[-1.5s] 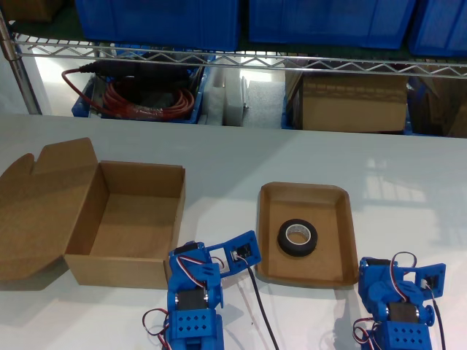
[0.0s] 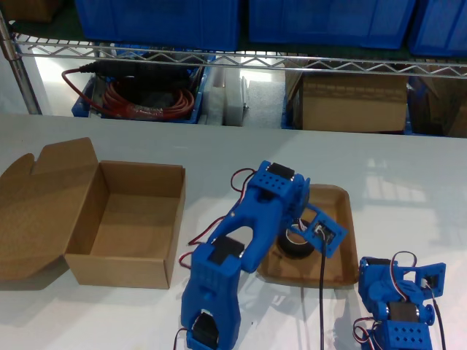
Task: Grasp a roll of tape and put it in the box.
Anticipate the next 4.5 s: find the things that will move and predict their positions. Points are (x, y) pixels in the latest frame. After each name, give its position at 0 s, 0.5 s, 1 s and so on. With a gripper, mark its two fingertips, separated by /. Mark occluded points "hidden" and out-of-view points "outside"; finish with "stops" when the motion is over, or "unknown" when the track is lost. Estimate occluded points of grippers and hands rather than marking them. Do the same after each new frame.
black tape roll: (298, 238) (298, 240) (299, 240) (301, 230) hidden hidden hidden (133, 237) stops
left gripper: (303, 229)/(281, 227) (303, 241)/(283, 237) (297, 242)/(286, 239) (298, 233)/(288, 229) (233, 217)/(223, 216) (180, 211)/(166, 214) (165, 215)/(145, 221) (164, 216)/(145, 221) (201, 264)/(192, 266) (209, 277)/(202, 278)

